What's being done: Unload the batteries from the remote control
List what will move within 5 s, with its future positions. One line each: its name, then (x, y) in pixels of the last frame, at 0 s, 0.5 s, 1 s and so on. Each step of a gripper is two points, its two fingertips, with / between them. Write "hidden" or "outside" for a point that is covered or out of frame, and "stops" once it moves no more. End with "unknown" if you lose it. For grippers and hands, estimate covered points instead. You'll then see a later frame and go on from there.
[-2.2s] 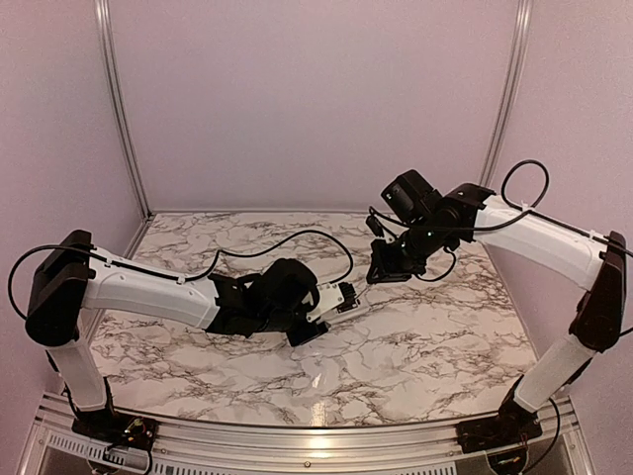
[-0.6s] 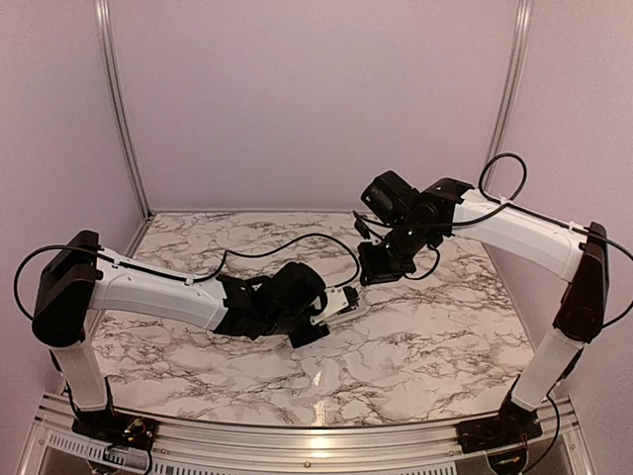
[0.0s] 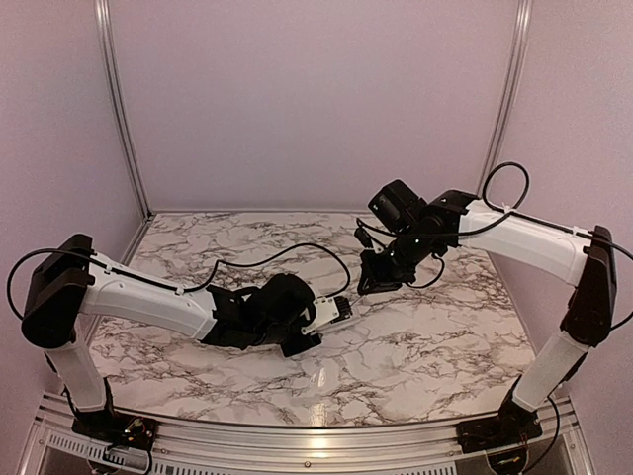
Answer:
white remote control: (331, 323) (325, 320) (324, 320) (324, 321) (325, 322) (325, 324) (326, 326) (331, 317) (336, 305) (341, 301) (343, 299)
clear-handled screwdriver: (362, 295) (364, 287) (362, 289) (362, 290) (362, 292) (360, 295) (359, 297) (364, 291) (370, 283) (373, 276) (375, 275)
small black battery: hidden (336, 311) (334, 312) (334, 313) (333, 314) (334, 316) (334, 318) (337, 309) (340, 298) (345, 292) (347, 290)
small black battery: (341, 318) (336, 313) (334, 314) (334, 315) (334, 316) (335, 318) (335, 320) (338, 311) (341, 299) (346, 293) (348, 291)
robot's left gripper: (311, 313)/(320, 335) (305, 308)/(315, 330) (302, 309)/(312, 331) (301, 312)/(311, 334) (301, 312)/(311, 334) (303, 316)/(313, 337) (304, 319)/(314, 340) (306, 311)/(319, 330) (312, 304)/(326, 322) (317, 298)/(333, 315) (320, 297)/(336, 313)
robot's right gripper: (359, 292)/(363, 292) (360, 284)/(365, 285) (359, 286)/(363, 287) (358, 289)/(362, 290) (359, 288)/(362, 289) (359, 290)/(363, 291) (353, 292)/(356, 293) (366, 293)/(370, 294) (367, 278)/(371, 281) (370, 271)/(374, 274) (371, 272)/(375, 274)

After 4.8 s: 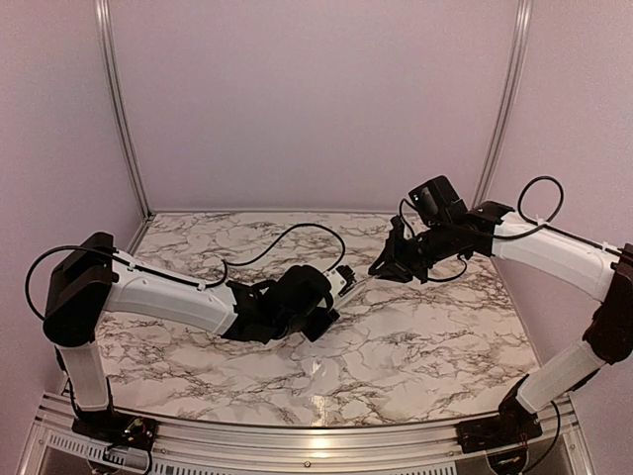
white remote control: (342, 299) (343, 299) (345, 298) (346, 295) (347, 291) (348, 291) (349, 295) (350, 303) (352, 309) (354, 316) (354, 319)
clear-handled screwdriver: (374, 275) (377, 274) (378, 273) (377, 272) (373, 271) (377, 272) (381, 277) (382, 288) (384, 295) (386, 299) (387, 301)
small black battery: (346, 290) (347, 290) (349, 289) hidden hidden hidden hidden (355, 296) (357, 300) (358, 308) (358, 311)
small black battery: (347, 291) (348, 291) (350, 290) (351, 286) (352, 282) (353, 281) (355, 285) (358, 296) (360, 302) (361, 310) (361, 313)
robot's left gripper: (319, 297)/(335, 313) (320, 297)/(336, 313) (323, 296)/(339, 312) (323, 295)/(339, 311) (322, 290)/(338, 306) (325, 292)/(341, 308) (331, 293)/(349, 307) (332, 309)/(350, 321) (333, 314)/(351, 326) (333, 322)/(351, 333) (334, 324)/(352, 335)
robot's right gripper: (371, 271)/(374, 274) (374, 269)/(378, 272) (375, 268)/(378, 271) (374, 269)/(377, 272) (368, 268)/(371, 271) (372, 271)/(375, 274) (377, 271)/(380, 274) (378, 283)/(381, 286) (379, 291)/(382, 294) (383, 295)/(387, 298) (384, 296)/(387, 299)

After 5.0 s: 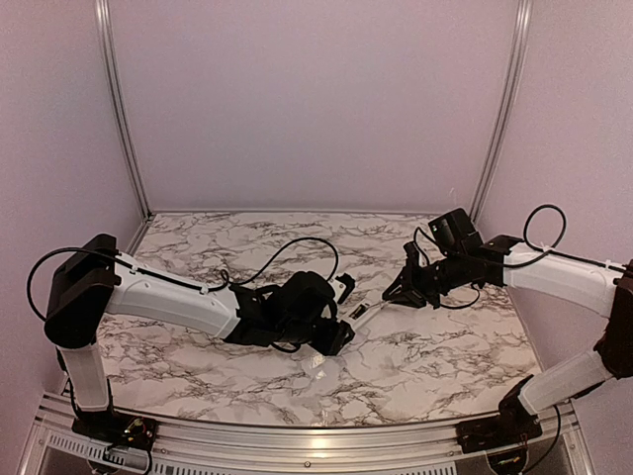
white remote control: (354, 319) (358, 324) (358, 327) (354, 329) (324, 328) (304, 317) (296, 303) (290, 293) (289, 298) (296, 301) (300, 302)
clear-handled screwdriver: (387, 301) (386, 307) (384, 311) (385, 308) (386, 287) (390, 282) (387, 267) (378, 256) (356, 258) (343, 265) (341, 270)
small black battery: (358, 311) (360, 314) (362, 318) hidden (312, 273) (309, 265) stops
small black battery: (361, 313) (364, 317) (365, 320) (361, 321) (333, 321) (313, 309) (305, 298) (300, 292) (299, 299) (307, 303) (311, 304)
robot's left gripper: (334, 324)/(352, 335) (338, 330)/(355, 340) (339, 334)/(356, 344) (337, 334)/(354, 344) (302, 329)/(316, 346) (282, 314)/(294, 335) (274, 292)/(285, 315) (266, 285)/(273, 309) (270, 289)/(273, 313) (279, 290)/(280, 315) (284, 289)/(284, 315)
robot's right gripper: (384, 296)/(387, 299) (383, 303)/(386, 305) (380, 306)/(383, 309) (381, 305)/(385, 307) (385, 285)/(388, 286) (388, 277)/(391, 278) (386, 260)/(389, 259) (380, 255)/(382, 254) (355, 255)/(357, 252) (341, 264)/(342, 260) (337, 271)/(338, 267)

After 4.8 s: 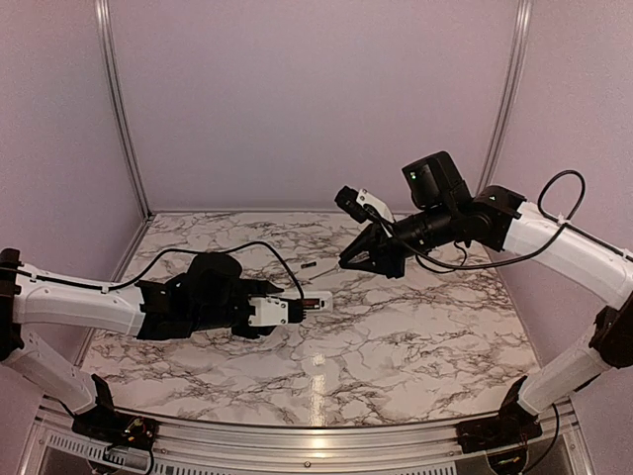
white remote control: (299, 302) (302, 302) (304, 303) (305, 303) (304, 305) (303, 310) (301, 316) (298, 320) (292, 322) (286, 320) (280, 318)
clear-handled screwdriver: (341, 266) (340, 277) (338, 287) (339, 289) (339, 291) (337, 297) (334, 303) (331, 307) (326, 309) (316, 306) (310, 303)
small black battery: (310, 304) (312, 305) (315, 306) (315, 306) (315, 308) (313, 313) (311, 319) (308, 323) (304, 325) (297, 323) (303, 330)
robot's left gripper: (281, 291)/(282, 316) (286, 290)/(286, 315) (287, 289)/(287, 315) (288, 290)/(287, 316) (288, 291)/(286, 317) (288, 294)/(285, 320) (286, 301)/(283, 326) (285, 307)/(282, 330) (285, 310)/(281, 333) (280, 309)/(276, 330) (271, 308)/(267, 328)
robot's right gripper: (341, 264)/(342, 260) (334, 285)/(335, 282) (337, 288)/(338, 284) (339, 285)/(340, 281) (339, 290)/(340, 286) (337, 294)/(338, 290) (334, 300)/(335, 297) (330, 307)/(331, 303) (325, 309)/(326, 306) (317, 306)/(319, 303) (308, 302)/(310, 300)

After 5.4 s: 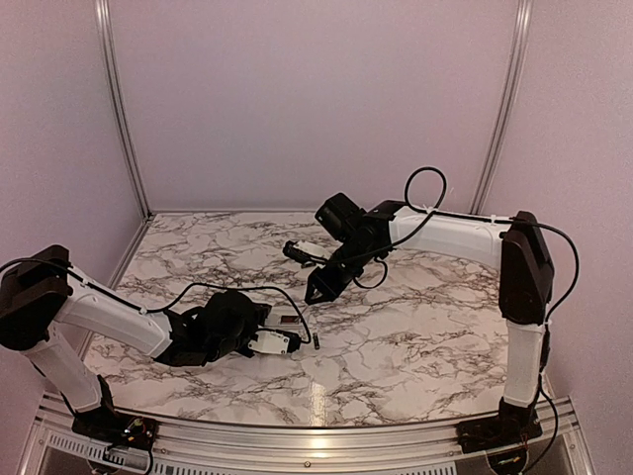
white remote control: (278, 318) (279, 312) (280, 302) (287, 276) (298, 243) (306, 226) hidden hidden hidden hidden (335, 299)
clear-handled screwdriver: (309, 303) (311, 298) (315, 287) (331, 262) (357, 230) (386, 208) (406, 208) (410, 220) (411, 223) (415, 226) (419, 230)
robot's left gripper: (270, 307)/(266, 328) (268, 305)/(266, 325) (268, 292)/(269, 314) (265, 275)/(273, 297) (271, 246)/(290, 262) (303, 241)/(327, 242) (320, 287)/(341, 282) (323, 305)/(344, 302) (325, 308)/(346, 306) (319, 310)/(357, 307) (310, 290)/(350, 286)
robot's right gripper: (308, 302)/(310, 300) (307, 301)/(309, 299) (313, 288)/(316, 286) (324, 269)/(327, 267) (354, 227)/(358, 226) (388, 200)/(393, 201) (406, 204)/(411, 205) (408, 215)/(413, 217) (409, 219)/(414, 221) (412, 222)/(417, 223) (421, 224)/(426, 225)

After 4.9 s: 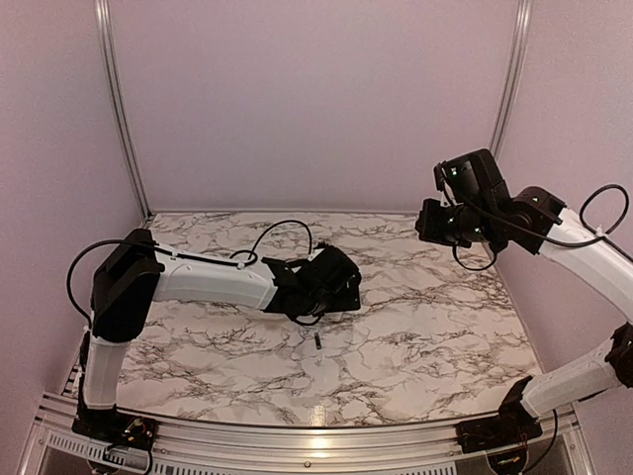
clear-handled screwdriver: (419, 230) hidden hidden hidden hidden (415, 300) (414, 303) (404, 307) stops
robot's left gripper: (314, 297)/(354, 294) (281, 278)/(322, 274) (255, 267)/(296, 262) (245, 270)/(286, 265) (243, 271)/(284, 267) (242, 271)/(284, 268) (242, 272)/(283, 270) (241, 274)/(283, 271) (240, 273)/(283, 272) (231, 264)/(274, 265) (174, 247)/(216, 246)
robot's right gripper: (418, 224)/(423, 225) (426, 225)/(430, 225) (428, 240)/(432, 240) (424, 254)/(428, 254) (419, 268)/(423, 268) (418, 284)/(422, 284) (418, 287)/(422, 288) (416, 298)/(422, 299) (417, 296)/(425, 298) (418, 250)/(440, 255) (423, 231)/(460, 237)

